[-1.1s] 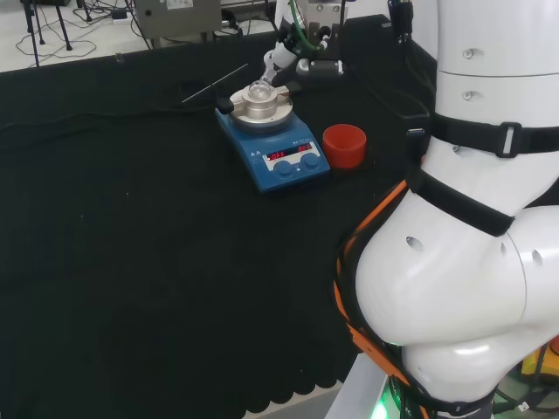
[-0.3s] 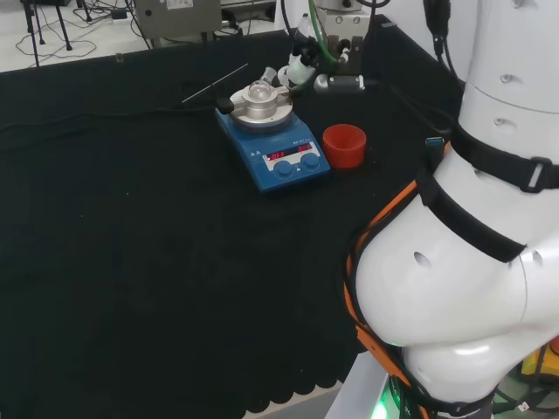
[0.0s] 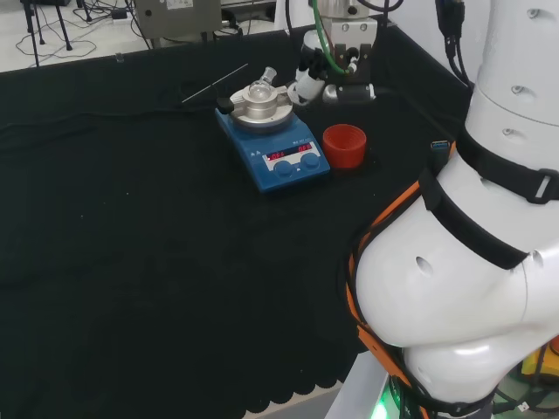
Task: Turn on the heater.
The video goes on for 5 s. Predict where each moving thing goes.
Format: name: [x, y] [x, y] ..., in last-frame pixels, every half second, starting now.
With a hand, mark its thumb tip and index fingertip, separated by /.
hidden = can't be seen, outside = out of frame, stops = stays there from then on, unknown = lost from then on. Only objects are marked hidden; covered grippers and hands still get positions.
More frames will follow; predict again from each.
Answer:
white five-fingered robot hand: [293, 97]/[301, 83] [304, 120]/[308, 99] [308, 131]/[300, 100] [310, 139]/[301, 113] [312, 151]/[299, 131] [311, 163]/[294, 147] [306, 167]/[289, 153] [303, 170]/[286, 157] [300, 174]/[284, 161] stops

